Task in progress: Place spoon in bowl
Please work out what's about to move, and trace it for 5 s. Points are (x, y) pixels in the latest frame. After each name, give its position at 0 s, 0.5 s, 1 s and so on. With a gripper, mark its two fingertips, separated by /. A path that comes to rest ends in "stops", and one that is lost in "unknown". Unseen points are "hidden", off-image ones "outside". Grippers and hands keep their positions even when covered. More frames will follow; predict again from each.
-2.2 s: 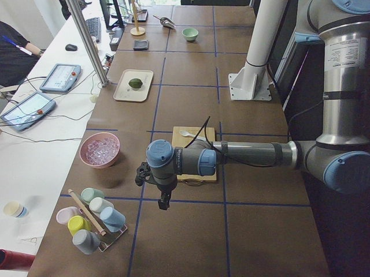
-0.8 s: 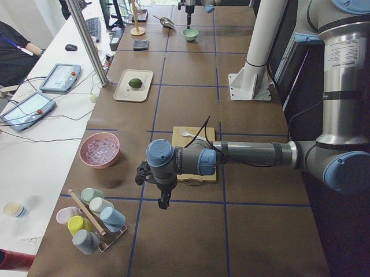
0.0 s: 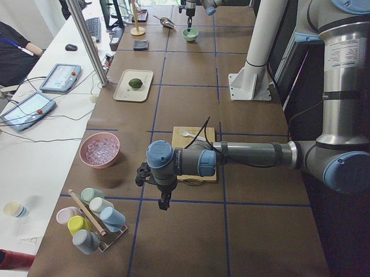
green bowl: (190, 35) (188, 34) (181, 41) (180, 55) (181, 71) (182, 79) (183, 81) stops
robot's left gripper: (167, 206)/(174, 186) (168, 206)/(174, 186) (168, 206)/(174, 186) (167, 206)/(174, 186) (167, 206)/(174, 186) (168, 206)/(174, 186) (168, 207)/(174, 186) (167, 207)/(173, 186) (166, 204)/(172, 184) (157, 196)/(165, 177) (148, 185)/(157, 167)
robot's right gripper: (189, 32)/(189, 31) (186, 31)/(186, 31) (181, 36)/(181, 36) (182, 54)/(182, 54) (184, 72)/(184, 72) (186, 76)/(186, 76) (187, 78)/(188, 77) (180, 71)/(183, 66) (167, 49)/(168, 42) (166, 28)/(165, 22) (179, 12)/(176, 7)

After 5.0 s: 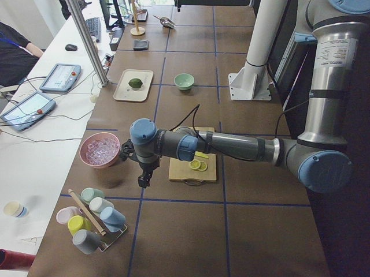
white spoon: hidden hidden (193, 136) (193, 136) (193, 136) (193, 136) (193, 136) (193, 136) (192, 133) (192, 128) (187, 106)
robot's left gripper: (148, 185)/(157, 167) (150, 170)/(160, 154) (164, 146)/(170, 132) (176, 141)/(182, 129) (186, 142)/(192, 130) (189, 143)/(195, 132) (190, 143)/(197, 132) (192, 141)/(197, 134) (194, 138)/(195, 136) (193, 132)/(194, 130) (188, 111)/(189, 109)
robot's right gripper: (180, 12)/(177, 7) (190, 6)/(188, 1) stops

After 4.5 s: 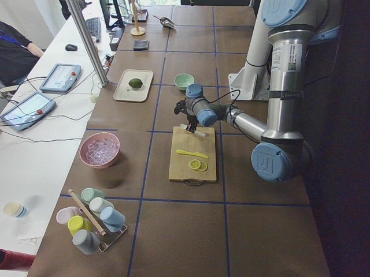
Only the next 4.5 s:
white spoon: (192, 130) (187, 108) (186, 90) (187, 79) (187, 82) hidden hidden hidden (187, 84) (187, 84)
robot's left gripper: (193, 133)/(194, 131) (188, 113)/(189, 112) (188, 89)/(189, 87) (189, 80)/(190, 78) (189, 81)/(191, 73) (183, 93)/(186, 83) (163, 117)/(170, 106) (152, 155)/(160, 139) (164, 191)/(170, 172) (172, 207)/(176, 186)

